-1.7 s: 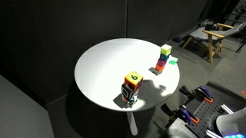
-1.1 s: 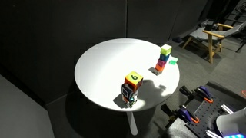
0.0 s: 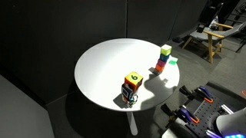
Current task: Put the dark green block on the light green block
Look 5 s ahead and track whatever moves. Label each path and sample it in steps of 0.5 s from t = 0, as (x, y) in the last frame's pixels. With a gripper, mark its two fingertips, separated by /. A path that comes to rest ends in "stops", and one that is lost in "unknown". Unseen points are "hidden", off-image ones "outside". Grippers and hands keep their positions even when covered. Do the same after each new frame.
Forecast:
gripper: (207, 27)/(200, 33) (202, 30)/(195, 35) (198, 36)/(192, 41) (194, 40)/(189, 46) (195, 42)/(192, 48) (195, 42)/(191, 48) (193, 45)/(189, 50) (191, 47)/(187, 52) (191, 47)/(186, 52) (191, 48)/(187, 53) (190, 50)/(186, 54)

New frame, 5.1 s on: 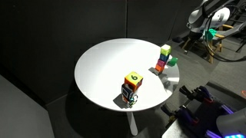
gripper: (189, 50)/(185, 54) (186, 51)/(182, 55) (183, 52)/(179, 56) (181, 53)/(177, 57) (180, 54)/(175, 58) (179, 55)/(175, 59) (178, 56)/(174, 60) (176, 56)/(173, 61) (175, 57)/(172, 61) (175, 59)/(173, 61) (177, 58)/(175, 60)

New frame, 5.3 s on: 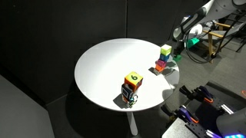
dark green block: (177, 58) (179, 54) (181, 51) (181, 48) (181, 45) (178, 41) (176, 40) stops
gripper: (179, 55)/(176, 57) (182, 52)/(178, 54) (183, 48)/(179, 50) (183, 46)/(179, 48) (184, 42)/(179, 44) (181, 38)/(177, 40) (178, 37)/(174, 39) stops

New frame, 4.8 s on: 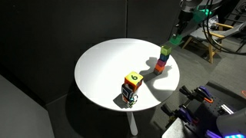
dark green block: (176, 40) (175, 39) (174, 39) (174, 39) (173, 39) (171, 38) (170, 39) (169, 40) (168, 41) stops
gripper: (178, 36)/(174, 39) (178, 36)/(175, 38) (177, 35)/(174, 38) (176, 36)/(172, 38) (176, 36)/(172, 38) (174, 35)/(170, 38) (172, 35)/(168, 38) (171, 37)/(167, 39) (171, 38)/(166, 41) stops

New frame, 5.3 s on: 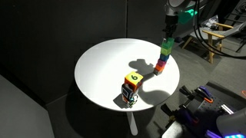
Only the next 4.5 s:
gripper: (170, 39)/(166, 42) (170, 40)/(166, 43) (170, 40)/(166, 43) (171, 40)/(166, 43) (172, 38)/(165, 43) (172, 36)/(165, 41) (171, 33)/(164, 38) (171, 27)/(164, 32) (176, 25)/(168, 31) (183, 26)/(175, 32)

